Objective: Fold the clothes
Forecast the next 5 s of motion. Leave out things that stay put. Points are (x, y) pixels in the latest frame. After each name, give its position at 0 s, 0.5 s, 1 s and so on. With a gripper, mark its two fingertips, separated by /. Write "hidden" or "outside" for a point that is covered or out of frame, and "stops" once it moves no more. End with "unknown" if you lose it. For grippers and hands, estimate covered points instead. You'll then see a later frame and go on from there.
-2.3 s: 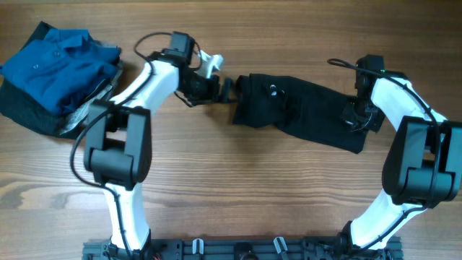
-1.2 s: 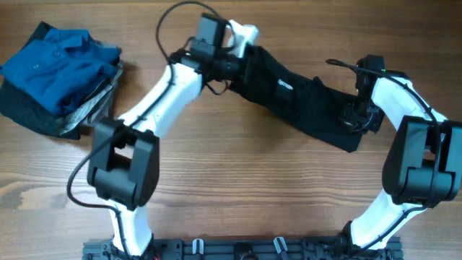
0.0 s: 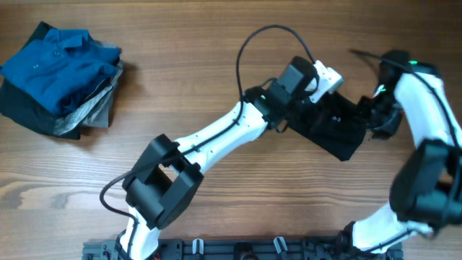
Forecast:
black garment: (332, 123) (333, 126) (333, 128) (334, 128) (336, 126) (341, 123) (326, 121) (297, 122) (287, 119) (278, 117) (272, 117)
robot's left gripper: (331, 109)/(332, 110) (331, 147)/(348, 171) (262, 80)/(290, 97) (246, 87)/(274, 101) (252, 97)/(271, 106) (255, 103)/(280, 114) (256, 100)/(282, 112) (214, 92)/(242, 96) (234, 135)/(245, 135) (245, 137)/(261, 139) (240, 120)/(241, 120)
robot's right gripper: (356, 127)/(373, 135) (376, 127)/(394, 141) (356, 112)/(378, 124) (362, 107)/(363, 108) (345, 141)/(346, 142) (359, 137)/(361, 139) (342, 102)/(343, 104) (262, 127)/(265, 128) (294, 137)/(295, 138) (287, 112)/(287, 112) (294, 135)/(297, 138)

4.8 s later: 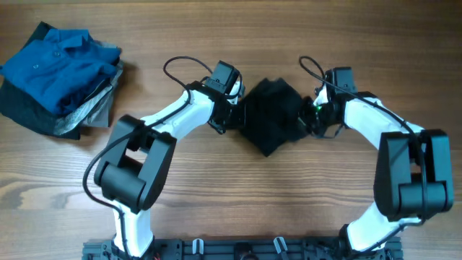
black garment: (273, 116) (271, 120) (271, 120) (276, 120) (273, 119) (269, 118) (268, 118) (269, 119) (268, 119) (248, 113) (171, 94)
robot's left gripper: (244, 124)/(244, 124) (202, 107)/(217, 105) (235, 121)/(255, 119) (232, 125)/(256, 125) (222, 114)/(244, 111) (222, 112)/(244, 110) (221, 112)/(245, 109) (221, 112)/(245, 109) (218, 104)/(242, 99) (250, 114)/(270, 112) (154, 47)/(156, 45)
robot's right gripper: (289, 123)/(289, 123) (284, 106)/(302, 112) (299, 95)/(299, 95) (311, 96)/(318, 99) (297, 139)/(311, 145) (299, 144)/(300, 144) (290, 139)/(303, 141) (311, 128)/(311, 128) (292, 108)/(296, 109) (282, 124)/(284, 125) (299, 88)/(303, 89)

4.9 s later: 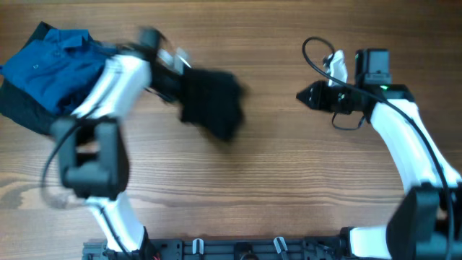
black garment: (210, 101) (52, 70) (44, 62) (55, 56) stops
robot's left gripper: (209, 102)/(211, 100) (28, 98)/(38, 71) (1, 37)/(2, 35) (21, 84)/(37, 54) (72, 42)/(114, 46) (64, 47)/(113, 54) (63, 47)/(112, 54) (63, 47)/(112, 54) (63, 47)/(112, 54) (78, 52)/(133, 69) (121, 133)/(161, 141)
robot's right gripper: (297, 98)/(301, 99) (299, 88)/(303, 89) (299, 88)/(303, 88) (300, 91)/(303, 92) (321, 65)/(336, 63) (319, 93)/(355, 100) (341, 112)/(389, 103) (317, 137)/(355, 131) stops

